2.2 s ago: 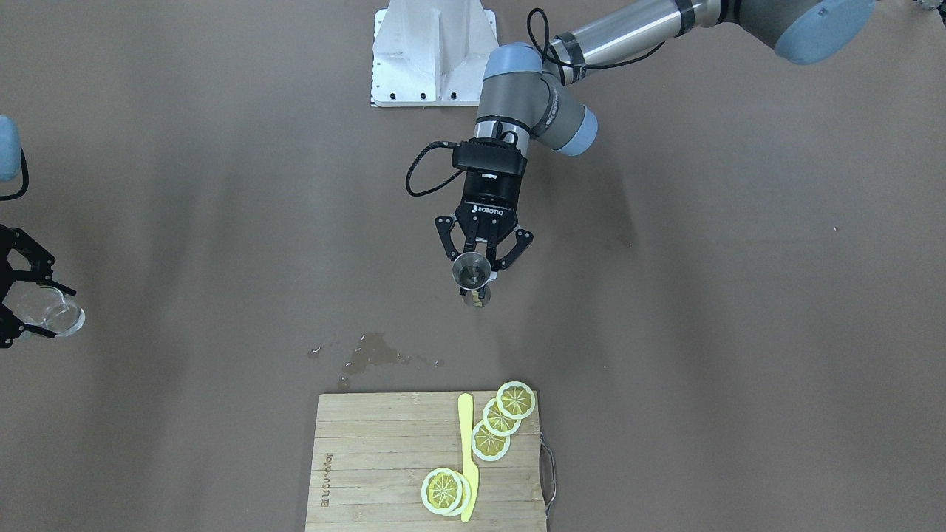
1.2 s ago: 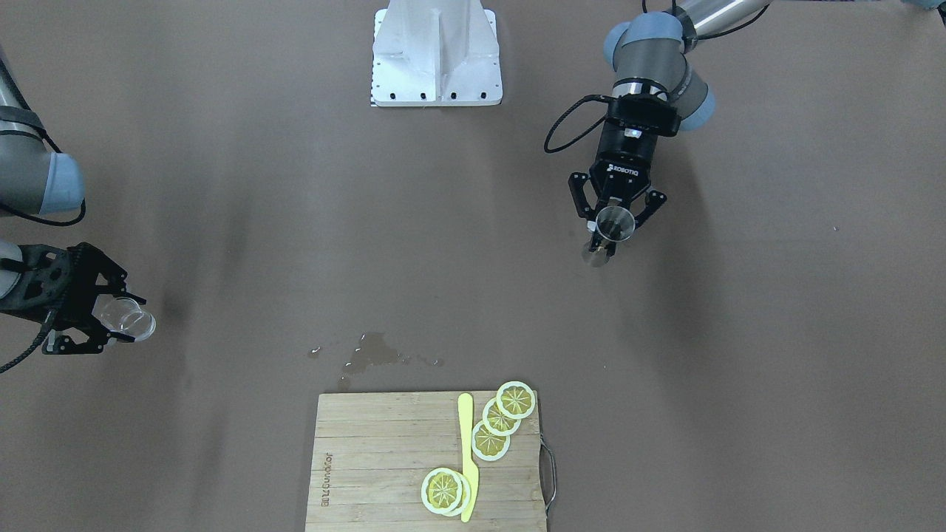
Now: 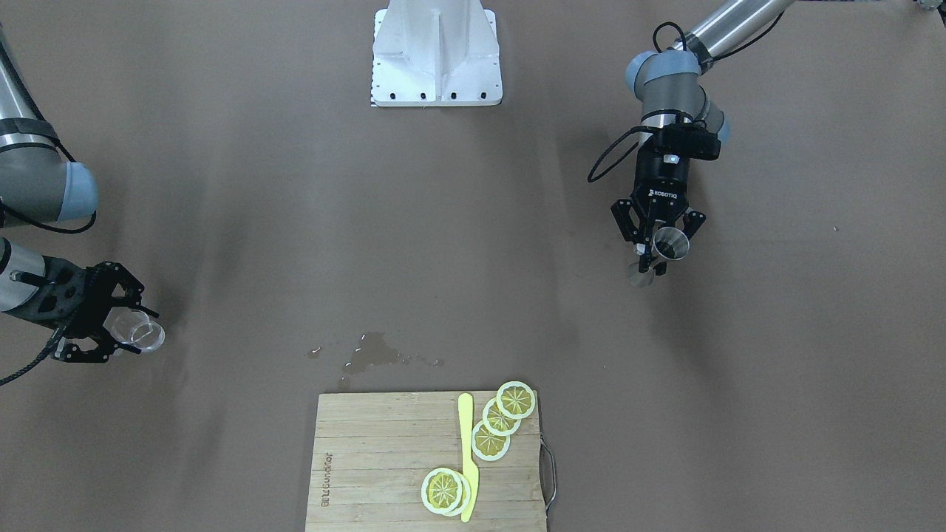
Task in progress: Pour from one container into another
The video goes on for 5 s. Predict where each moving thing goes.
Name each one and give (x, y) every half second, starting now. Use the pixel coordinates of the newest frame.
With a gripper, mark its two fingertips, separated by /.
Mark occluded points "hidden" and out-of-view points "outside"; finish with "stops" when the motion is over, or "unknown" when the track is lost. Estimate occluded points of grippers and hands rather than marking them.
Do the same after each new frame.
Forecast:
steel jigger: (659, 256) (656, 261) (653, 264) (651, 264) (648, 263) (645, 264) (641, 264) (638, 266) (635, 268) (632, 271) (629, 275)
small clear glass cup: (137, 330) (146, 326) (162, 313) (191, 283) (218, 256) (223, 254) stops
robot's left gripper: (660, 275)/(646, 273) (657, 283)/(643, 281) (654, 284)/(640, 282) (652, 283)/(638, 281) (650, 280)/(637, 279) (646, 278)/(633, 277) (645, 281)/(632, 280) (639, 287)/(626, 286) (636, 288)/(624, 287) stops
robot's right gripper: (154, 316)/(139, 347) (165, 319)/(150, 350) (178, 298)/(163, 328) (208, 257)/(195, 285) (233, 245)/(220, 271) (241, 241)/(229, 266) (240, 232)/(222, 268) (216, 210)/(190, 254) (153, 226)/(115, 268) (76, 250)/(22, 287) (31, 260)/outside

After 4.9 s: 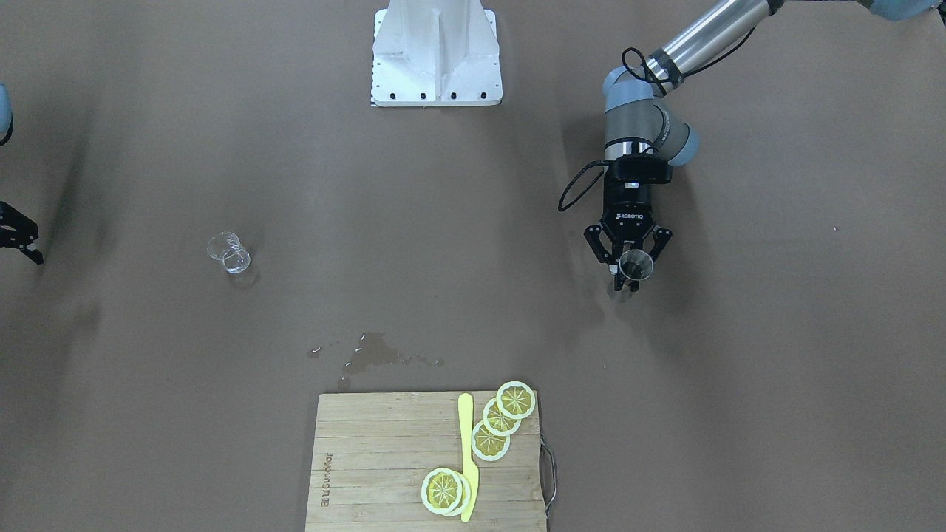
robot's left gripper: (633, 292)/(621, 291) (630, 295)/(617, 294) (629, 295)/(616, 294) (629, 295)/(616, 294) (631, 295)/(617, 294) (638, 294)/(612, 292) (641, 293)/(609, 291) (655, 286)/(600, 283) (668, 261)/(612, 257) (649, 212)/(595, 207) (648, 181)/(590, 173)
robot's right gripper: (39, 259)/outside (7, 257)/outside outside outside outside outside outside outside outside outside outside

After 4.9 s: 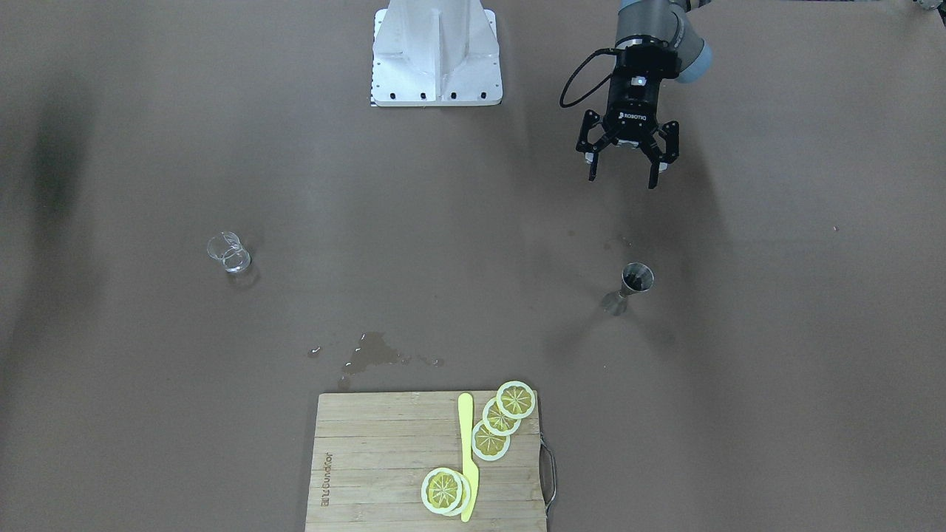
robot's left gripper: (650, 188)/(594, 181) (651, 185)/(589, 178) (670, 208)/(603, 202) (746, 222)/(672, 217) (840, 220)/(766, 212) (932, 223)/(867, 215) outside outside stops

